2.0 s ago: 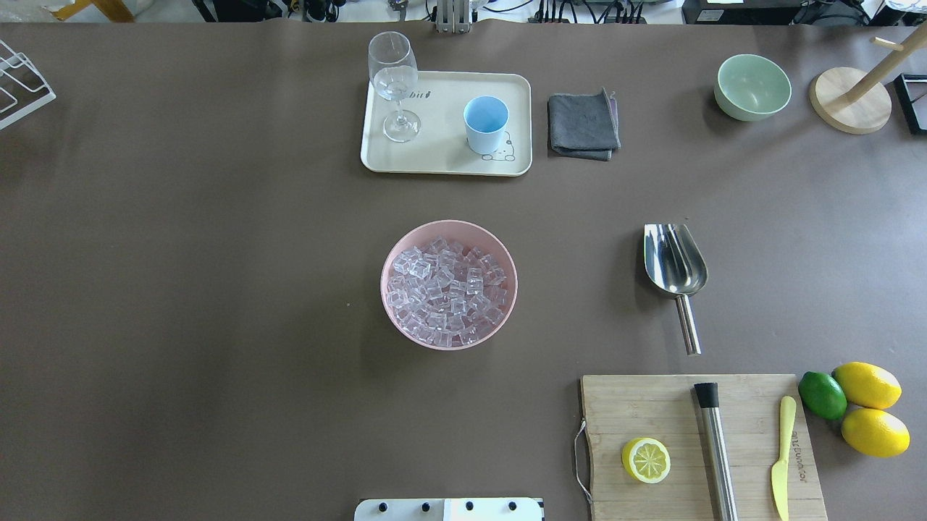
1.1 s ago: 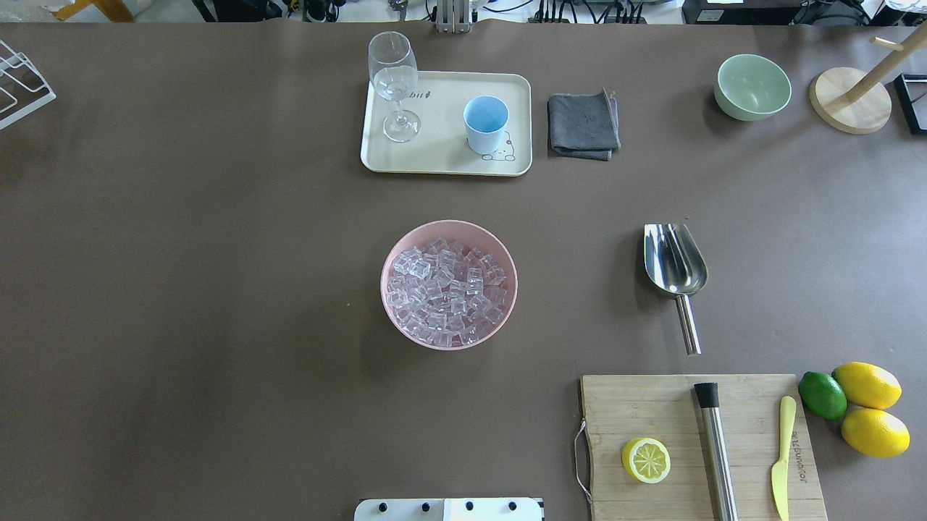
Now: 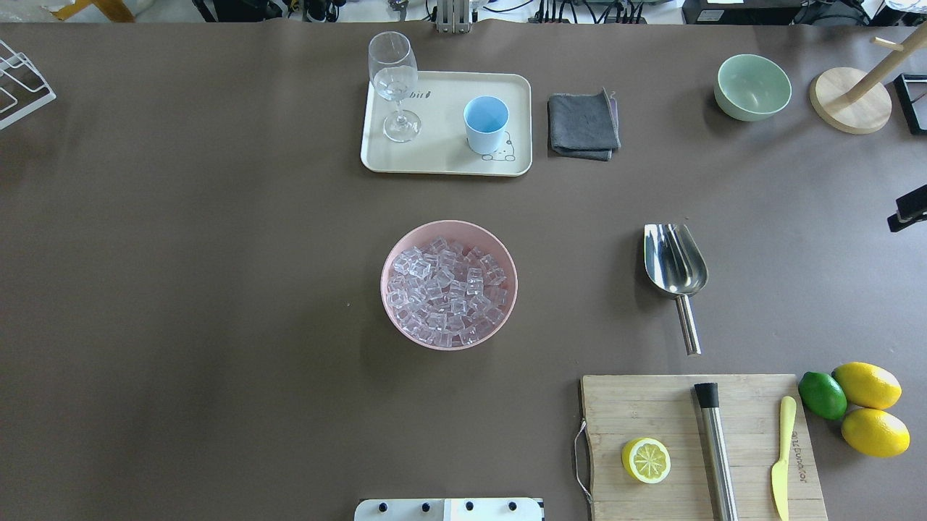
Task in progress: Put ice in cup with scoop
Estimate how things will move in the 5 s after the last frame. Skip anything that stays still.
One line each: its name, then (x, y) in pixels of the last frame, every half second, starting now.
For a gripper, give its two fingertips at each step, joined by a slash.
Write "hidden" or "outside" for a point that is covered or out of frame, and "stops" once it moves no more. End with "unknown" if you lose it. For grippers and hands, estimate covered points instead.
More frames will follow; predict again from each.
metal scoop: (678, 275) (678, 275) (678, 275) (678, 275) (678, 275) (678, 275) (678, 275) (680, 274) (685, 273) (707, 240) (732, 207)
robot's left gripper: outside outside outside outside (5, 178)/(33, 216) (61, 180)/(81, 227) (119, 193)/(132, 246) (203, 205)/(209, 264) (252, 242)/(252, 301) (283, 249)/(281, 306) (320, 253)/(317, 308)
robot's right gripper: (890, 227)/outside (744, 267)/(801, 265) (676, 307)/(734, 306) (667, 324)/(723, 324) (663, 332)/(717, 332) (662, 335)/(711, 336) (668, 337)/(698, 338) (671, 337)/(698, 338) (680, 339)/(693, 339) (711, 316)/(724, 314) (773, 255)/(785, 248)

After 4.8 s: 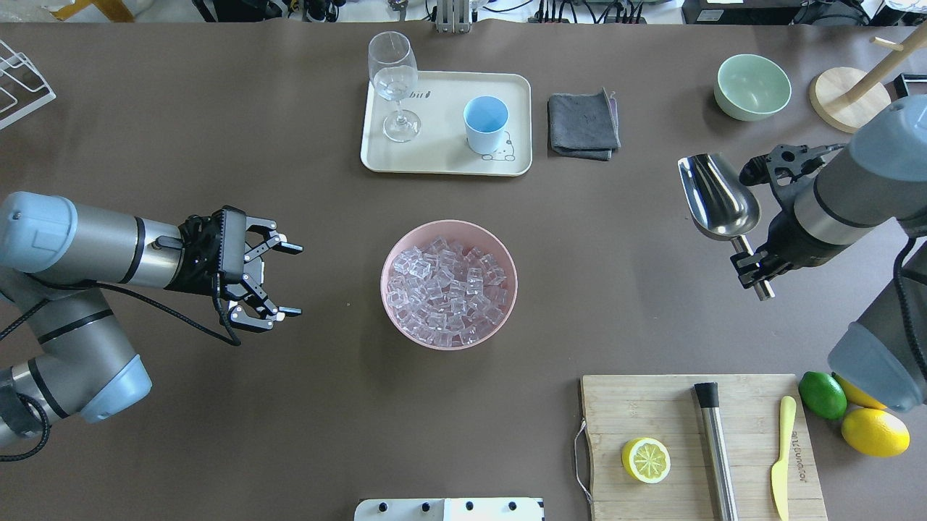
metal scoop: (726, 213) (739, 200) (741, 193) (721, 196) (615, 242) (558, 259) hidden (542, 275) (535, 280) (526, 288) (519, 294)
robot's left gripper: (304, 252)/(301, 309) (336, 251)/(334, 305) (352, 246)/(351, 299) (366, 247)/(364, 298) (373, 251)/(371, 302) (375, 256)/(373, 307) stops
robot's right gripper: (746, 280)/(758, 276) (793, 246)/(803, 238) (823, 248)/(832, 237) (799, 244)/(807, 232) (693, 278)/(700, 265) (624, 290)/(631, 276) (609, 311)/(618, 297) (602, 305)/(610, 290) (592, 297)/(599, 281) (574, 305)/(579, 289) (576, 305)/(581, 289)

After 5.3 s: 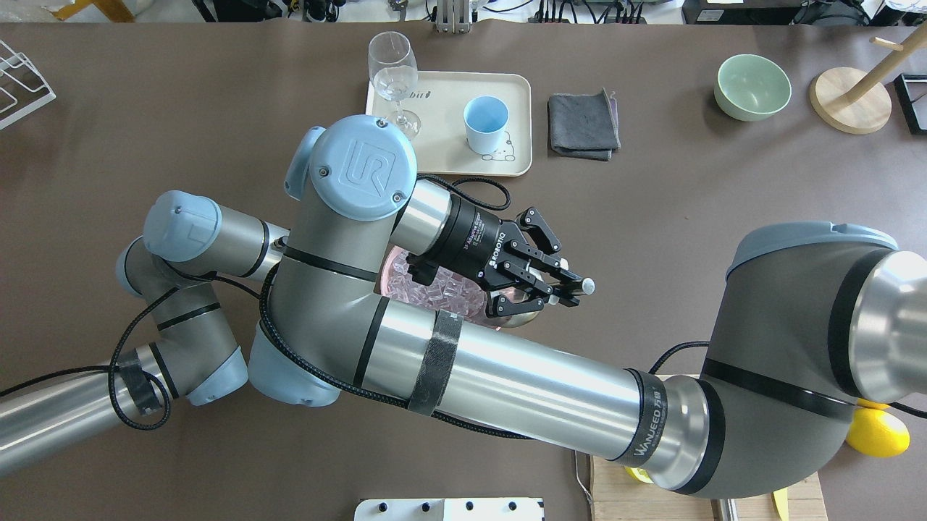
metal scoop: (519, 294) (508, 294) (500, 297) (487, 307) (484, 309) hidden hidden hidden (475, 331) (478, 319) (484, 298)
pink bowl of ice: (449, 285) (449, 285) (450, 285) (453, 287) (455, 289) (453, 294) (451, 299) (447, 303) (443, 307) (441, 305) (441, 299)
clear ice cube: hidden hidden hidden hidden hidden hidden (383, 321) (364, 346) (345, 370) (333, 382) (327, 383)
small heap of clear ice cubes: hidden hidden hidden hidden hidden hidden (428, 318) (430, 322) (432, 327) (436, 317) (441, 298)
robot's right gripper: (576, 303)/(580, 287) (564, 300)/(568, 285) (559, 302)/(562, 288) (571, 309)/(573, 295) (573, 308)/(574, 294) (563, 305)/(564, 292) (573, 308)/(573, 295) (566, 308)/(564, 295) (561, 308)/(557, 295) (566, 294)/(562, 281) (569, 278)/(565, 265)

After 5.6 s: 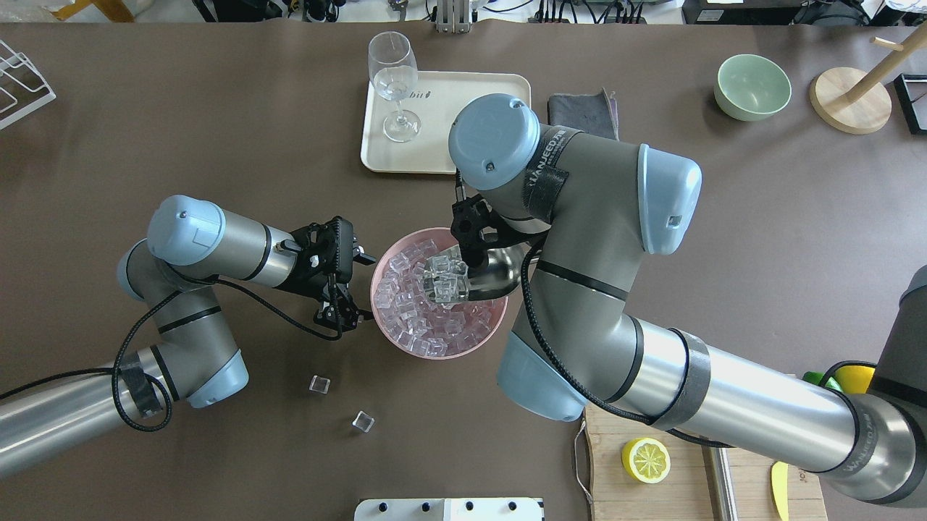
metal scoop: (491, 274) (500, 239) (510, 204) (529, 165) (546, 146) (562, 145) (553, 147) (526, 143) (489, 147) (484, 145) (479, 140)
small heap of clear ice cubes: (446, 276) (455, 235) (467, 192) (502, 149) (540, 147) (557, 142) (547, 143) (529, 135) hidden hidden hidden
robot's left gripper: (373, 264)/(372, 314) (373, 265)/(372, 315) (373, 264)/(372, 315) (363, 263)/(361, 314) (329, 272)/(328, 325) (249, 259)/(252, 314) (128, 223)/(144, 274) (23, 213)/(54, 257) outside outside outside
robot's right gripper: (571, 259)/(567, 247) (584, 244)/(582, 231) (586, 237)/(590, 225) (581, 227)/(591, 218) (576, 221)/(588, 215) (574, 224)/(588, 222) (558, 224)/(571, 223) (520, 210)/(534, 211) (472, 213)/(486, 216) (464, 210)/(478, 215) (454, 188)/(468, 194)

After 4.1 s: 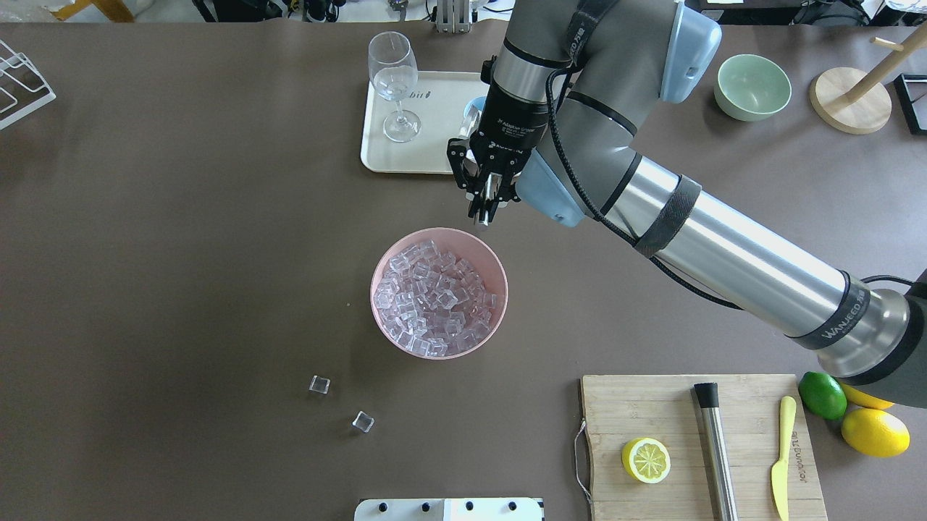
metal scoop: (488, 148) (483, 144) (479, 139) (479, 134) (481, 131) (483, 126) (485, 124) (488, 126) (511, 139) (591, 178) (675, 218)
robot's right gripper: (471, 215)/(485, 218) (462, 206)/(476, 211) (452, 185)/(466, 191) (448, 180)/(462, 187) (445, 179)/(459, 186) (446, 170)/(460, 177) (448, 169)/(462, 176) (451, 170)/(465, 177) (478, 184)/(492, 191) (577, 230)/(591, 235) (669, 292)/(683, 294)

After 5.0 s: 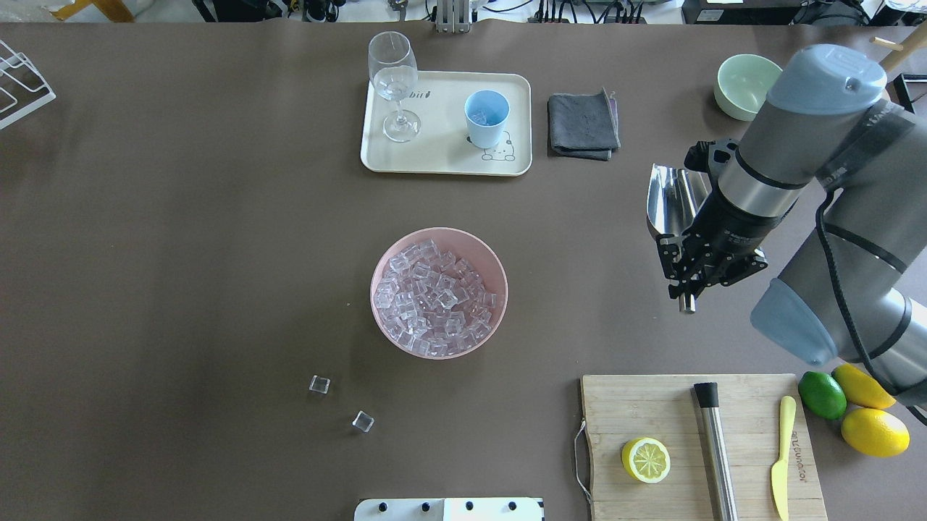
metal scoop: (679, 220) (676, 237) (673, 255) (669, 272) stops
robot's right gripper: (672, 296)/(686, 298) (687, 344)/(701, 344) (681, 344)/(694, 343) (677, 338)/(691, 336) (676, 333)/(689, 332) (670, 329)/(683, 328) (661, 328)/(695, 325) (667, 297)/(723, 294) (761, 251)/(819, 246) outside outside

